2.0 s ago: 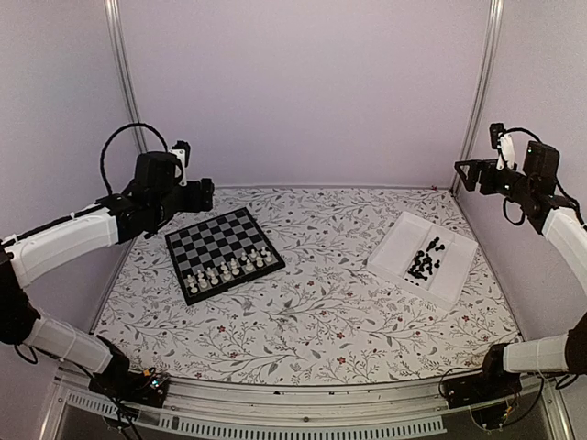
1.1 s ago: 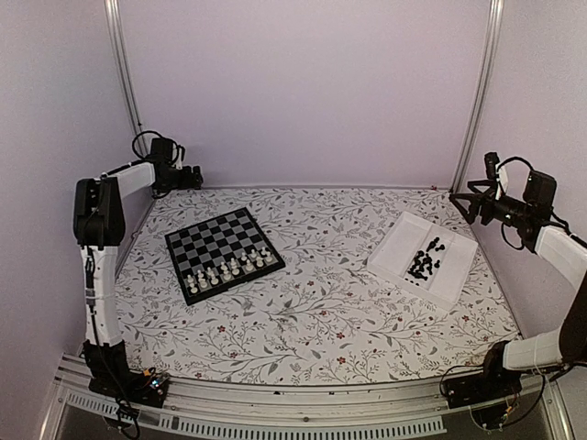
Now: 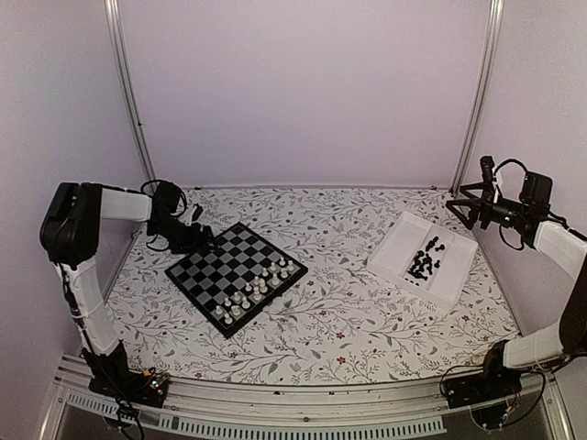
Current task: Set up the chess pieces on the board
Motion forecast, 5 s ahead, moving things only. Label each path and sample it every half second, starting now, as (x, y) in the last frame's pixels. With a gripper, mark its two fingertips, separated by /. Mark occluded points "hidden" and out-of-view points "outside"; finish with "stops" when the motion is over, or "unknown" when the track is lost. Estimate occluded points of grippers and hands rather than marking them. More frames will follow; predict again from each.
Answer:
chessboard with white pieces: (236, 276) (253, 294) (270, 302) (277, 305) stops
white plastic tray: (423, 259) (423, 259) (423, 259) (423, 259) (423, 259) (423, 259) (423, 259) (418, 267) (412, 277) (409, 283) (409, 283)
black chess piece: (440, 247) (440, 247) hidden (440, 247) (440, 247) hidden hidden hidden hidden (406, 261) (406, 261)
black chess piece: (432, 245) (432, 245) hidden (432, 245) (432, 245) hidden hidden hidden (405, 260) (401, 264) (401, 264)
robot's left gripper: (195, 254)/(217, 250) (206, 284)/(228, 279) (211, 310)/(235, 304) (215, 327)/(241, 325) (210, 306)/(239, 306) (246, 206)/(276, 215) (259, 215)/(286, 226) (253, 205)/(279, 215) (253, 206)/(279, 216) (253, 206)/(278, 216) (255, 202)/(277, 211)
robot's right gripper: (448, 204)/(461, 189) (395, 219)/(401, 209) (355, 268)/(356, 267) (343, 273)/(343, 272) (340, 265)/(343, 261) (389, 274)/(399, 260) (387, 275)/(395, 262) (387, 296)/(389, 287) (389, 321)/(390, 311) (392, 309)/(393, 298) (417, 271)/(419, 267)

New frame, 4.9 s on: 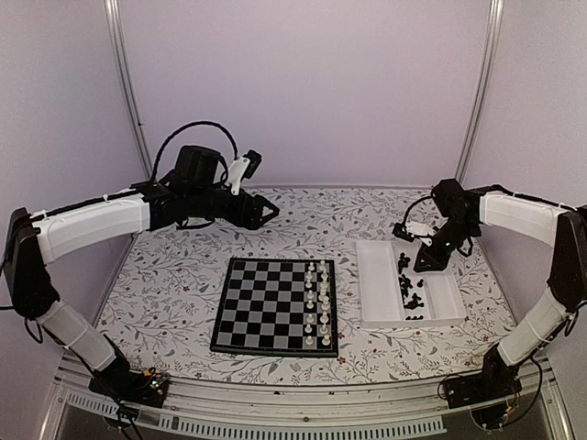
robot's left gripper: (255, 203)/(277, 212) (255, 202)/(278, 211) (255, 202)/(278, 212) (255, 203)/(278, 213) (255, 204)/(278, 215) (242, 198)/(267, 206) (192, 176)/(220, 175) (182, 173)/(210, 170) stops
robot's right gripper: (415, 270)/(417, 266) (421, 276)/(422, 270) (422, 279)/(422, 271) (423, 286)/(422, 278) (422, 280)/(422, 278) (371, 256)/(370, 254) (288, 279)/(288, 277) (253, 320)/(252, 318) (241, 330)/(239, 328) (237, 335)/(236, 333) (237, 338)/(236, 336)

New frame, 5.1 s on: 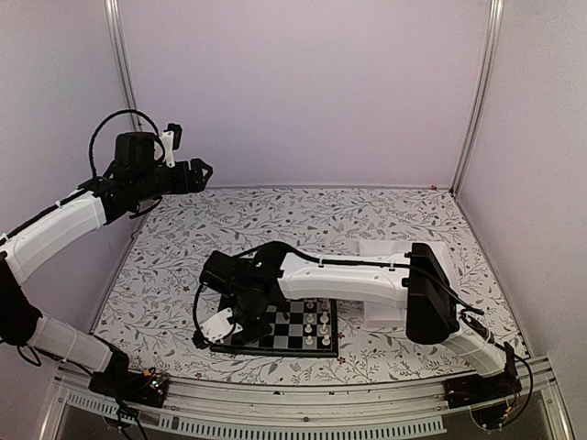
black chess piece: hidden hidden hidden (412, 262) (412, 262) (412, 262) (412, 262) (412, 262) (412, 262) (410, 270) (398, 244)
robot's left gripper: (183, 173)/(211, 170) (183, 173)/(211, 170) (184, 174)/(212, 171) (194, 175)/(219, 173) (231, 194)/(253, 199) (231, 198)/(254, 204) (231, 198)/(255, 204) (232, 198)/(255, 204) (232, 198)/(255, 204) (234, 199)/(257, 205) (259, 210)/(278, 226)
robot's right gripper: (237, 339)/(236, 337) (239, 344)/(235, 337) (244, 349)/(235, 334) (296, 296)/(290, 277) (400, 244)/(404, 236) (409, 253)/(412, 247) (411, 259)/(413, 249) (413, 268)/(414, 258) (412, 270)/(413, 263) (410, 274)/(411, 268) (399, 245)/(401, 241)

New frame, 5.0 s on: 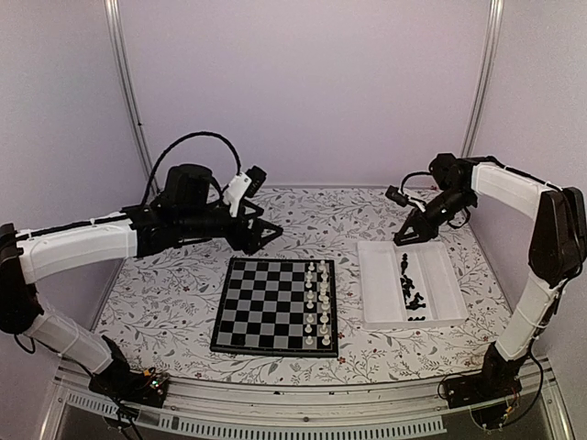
black chess piece: (397, 242) (391, 243) (384, 245) (380, 247) (379, 249) (379, 249) hidden hidden hidden hidden (223, 337)
robot's left gripper: (263, 213)/(282, 232) (338, 242)/(348, 272) (365, 230)/(372, 254) (374, 233)/(379, 251) (379, 242)/(381, 250) (368, 244)/(370, 251) (283, 259)/(288, 263) (220, 325)/(225, 327) (214, 337)/(219, 338) (221, 336)/(227, 338) (212, 328)/(231, 335)
robot's right gripper: (397, 243)/(399, 239) (387, 241)/(385, 240) (383, 247)/(381, 247) (382, 249)/(379, 249) (381, 250)/(378, 250) (393, 243)/(388, 242) (406, 256)/(405, 241) (404, 252)/(410, 233) (403, 254)/(410, 235) stops

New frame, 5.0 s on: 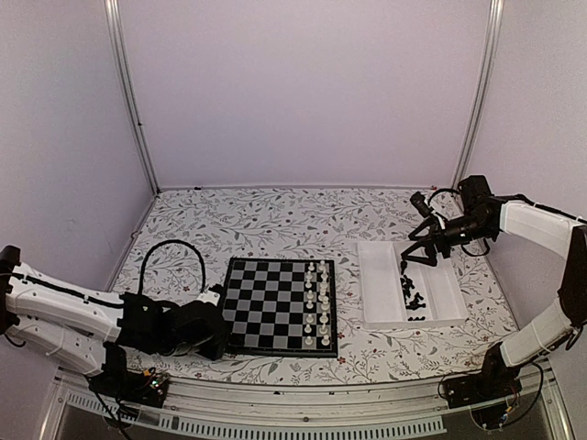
robot's left gripper: (213, 331)/(231, 337) (209, 251)/(235, 259) (288, 226)/(308, 237) (294, 240)/(313, 250) (293, 246)/(312, 256) (295, 247)/(313, 258) (298, 251)/(316, 262) (319, 248)/(338, 258) (374, 247)/(385, 247) (396, 250)/(405, 248) (402, 254)/(405, 253)
robot's right gripper: (403, 256)/(410, 238) (419, 221)/(437, 202) (416, 248)/(423, 240) (400, 258)/(409, 250) (402, 268)/(411, 260) (406, 273)/(414, 266) (412, 274)/(415, 271) (418, 261)/(421, 258) (411, 265)/(412, 261) (408, 269)/(409, 265) (408, 270)/(409, 266)

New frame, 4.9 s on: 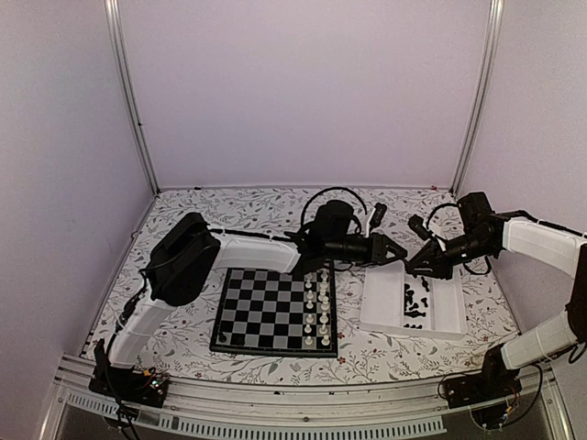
black chess piece: (405, 262) (401, 264) (390, 254) (379, 243) (368, 232) (300, 261) (244, 291) (234, 297) stops
robot's left gripper: (400, 255)/(405, 254) (399, 256)/(401, 255) (390, 254)/(392, 254) (379, 239)/(381, 239) (366, 221)/(368, 221) (285, 235)/(288, 236) (244, 279)/(247, 280) (237, 284)/(240, 285) (231, 282)/(234, 284) stops
robot's right gripper: (408, 270)/(409, 266) (406, 273)/(407, 269) (400, 272)/(401, 268) (403, 272)/(405, 268) (410, 279)/(412, 275) (413, 277)/(416, 273) (414, 278)/(417, 274) (414, 278)/(417, 274) (414, 279)/(417, 275) stops

